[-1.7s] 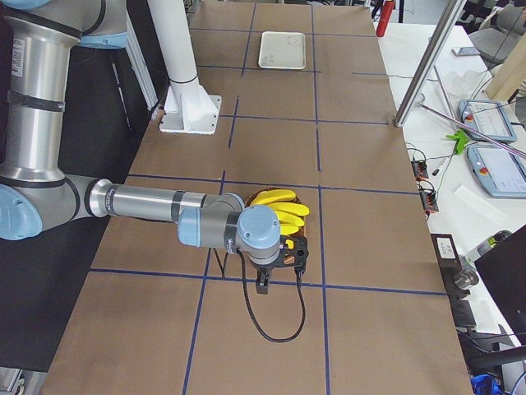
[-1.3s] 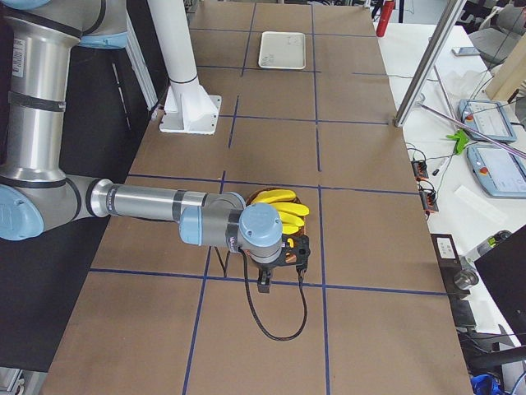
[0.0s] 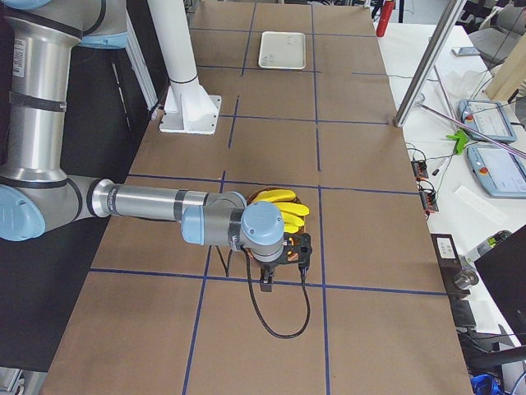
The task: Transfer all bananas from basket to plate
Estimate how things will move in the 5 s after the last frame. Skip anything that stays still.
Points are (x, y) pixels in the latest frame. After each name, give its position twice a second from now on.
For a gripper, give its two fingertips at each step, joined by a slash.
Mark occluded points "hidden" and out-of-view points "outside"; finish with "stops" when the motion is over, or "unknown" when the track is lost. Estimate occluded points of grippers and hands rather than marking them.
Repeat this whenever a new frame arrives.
yellow banana: (272, 197) hidden (272, 197) (272, 197) (272, 197) (272, 197) (272, 197) (272, 197) (273, 194) (274, 187) (277, 174)
robot's right gripper: (272, 251)/(269, 282) (282, 238)/(282, 268) (292, 203)/(298, 228) (280, 185)/(288, 207) (274, 183)/(282, 203) (271, 185)/(279, 202) (268, 188)/(275, 202) (266, 190)/(273, 203) (265, 191)/(271, 203) (266, 190)/(270, 197) (271, 172)/(275, 180)

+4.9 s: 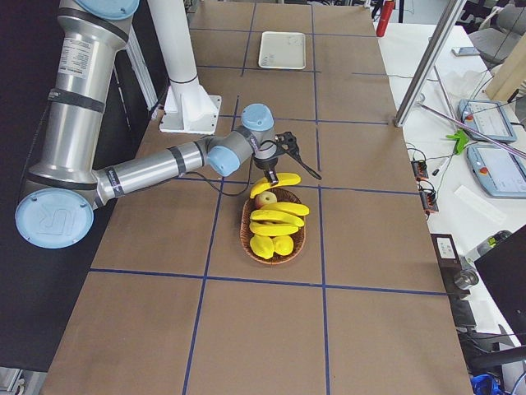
yellow banana: (275, 182) (282, 148) (288, 115) (294, 85) (289, 83) (285, 81) (282, 80) (283, 79) (285, 75) (289, 62) (292, 49)
robot's left gripper: outside outside (313, 23)/(316, 25) (307, 50)/(314, 48) (299, 63)/(307, 59) (289, 75)/(296, 70) (281, 82)/(288, 78) (284, 83)/(287, 82) (289, 81)/(292, 79) (302, 71)/(304, 71) (299, 48)/(300, 50)
robot's right gripper: (269, 177)/(272, 185) (290, 140)/(292, 148) (295, 99)/(295, 107) (284, 80)/(283, 88) (274, 76)/(273, 85) (272, 75)/(272, 83) (272, 74)/(272, 82) (272, 74)/(272, 83) (271, 68)/(270, 87) (270, 68)/(269, 89) (277, 84)/(275, 104)

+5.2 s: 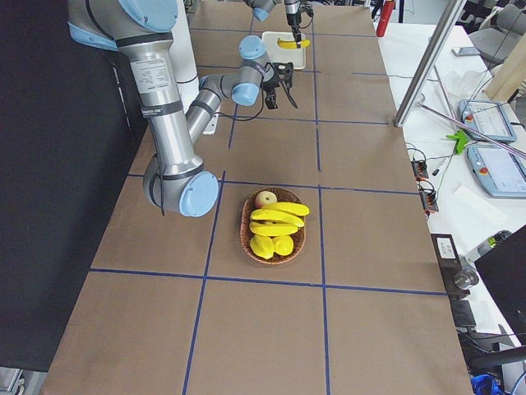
long yellow banana: (278, 216) (278, 216) (278, 216) (278, 216) (278, 216) (278, 216) (278, 216) (278, 216) (278, 215) (282, 211) (292, 182)
robot's left gripper: (296, 42)/(297, 44) (292, 37)/(293, 40) (292, 36)/(294, 42) (295, 32)/(298, 35) (300, 32)/(305, 34) stops
robot's right gripper: (278, 92)/(277, 111) (281, 104)/(280, 123) (283, 117)/(282, 136) (273, 142)/(275, 161) (263, 168)/(264, 188) (263, 187)/(262, 208) (264, 200)/(262, 220) (266, 206)/(264, 222) (268, 208)/(267, 222) (272, 206)/(271, 214) (280, 181)/(280, 189)

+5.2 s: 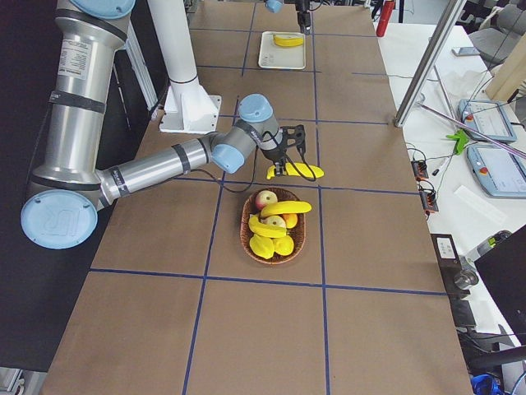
long yellow banana: (296, 170) (306, 129) (295, 108) (285, 87) (277, 71) (277, 71) (277, 70) (280, 69) (287, 65) (287, 53) (287, 43)
robot's left gripper: (303, 33)/(308, 35) (305, 34)/(309, 35) (308, 40)/(315, 40) (306, 50)/(316, 48) (295, 63)/(305, 61) (283, 71)/(292, 69) (283, 76)/(287, 75) (283, 76)/(286, 75) (294, 70)/(298, 70) (300, 56)/(302, 56) (292, 43)/(293, 45)
robot's right gripper: (285, 167)/(285, 176) (297, 123)/(297, 131) (287, 86)/(286, 94) (267, 71)/(267, 79) (264, 67)/(264, 74) (264, 66)/(264, 74) (264, 65)/(264, 73) (264, 58)/(263, 74) (264, 51)/(264, 73) (277, 71)/(274, 92) (286, 95)/(284, 115)

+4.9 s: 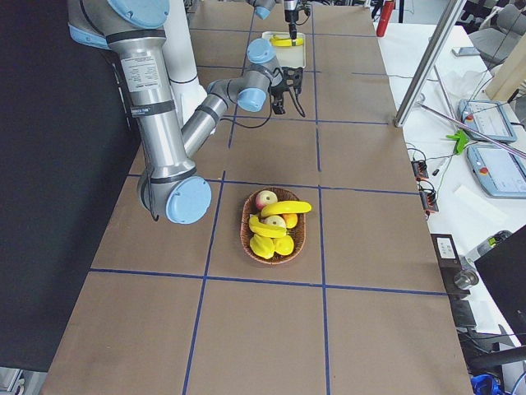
robot's left gripper: (293, 45)/(294, 46) (292, 41)/(293, 45) (292, 39)/(294, 43) (296, 36)/(300, 38) (299, 36)/(303, 38) stops
robot's right gripper: (285, 90)/(283, 111) (288, 108)/(287, 128) (285, 133)/(286, 152) (275, 158)/(274, 180) (267, 174)/(261, 198) (262, 201)/(253, 224) (262, 218)/(251, 241) (260, 218)/(251, 240) (260, 219)/(252, 238) (260, 222)/(254, 235) (261, 224)/(256, 234)

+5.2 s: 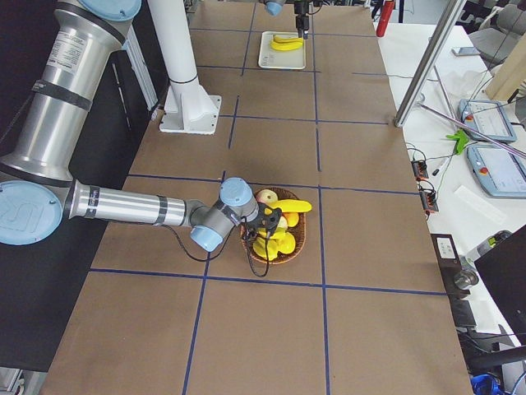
curved yellow banana: (268, 231) (270, 227) (274, 215) (281, 199) (284, 171) (283, 133) (281, 95) (281, 83) stops
robot's left gripper: (300, 38)/(305, 39) (300, 38)/(305, 39) (301, 38)/(305, 39) (301, 38)/(306, 39) (304, 43)/(309, 43) (305, 50)/(309, 49) (298, 56)/(301, 54) (291, 63)/(293, 58) (288, 70)/(290, 65) (285, 77)/(287, 72) (287, 81)/(289, 77)
robot's right gripper: (261, 224)/(257, 234) (261, 223)/(258, 230) (261, 210)/(258, 217) (269, 193)/(267, 201) (288, 147)/(287, 154) (283, 102)/(284, 109) (273, 85)/(274, 91) (272, 81)/(272, 87) stops

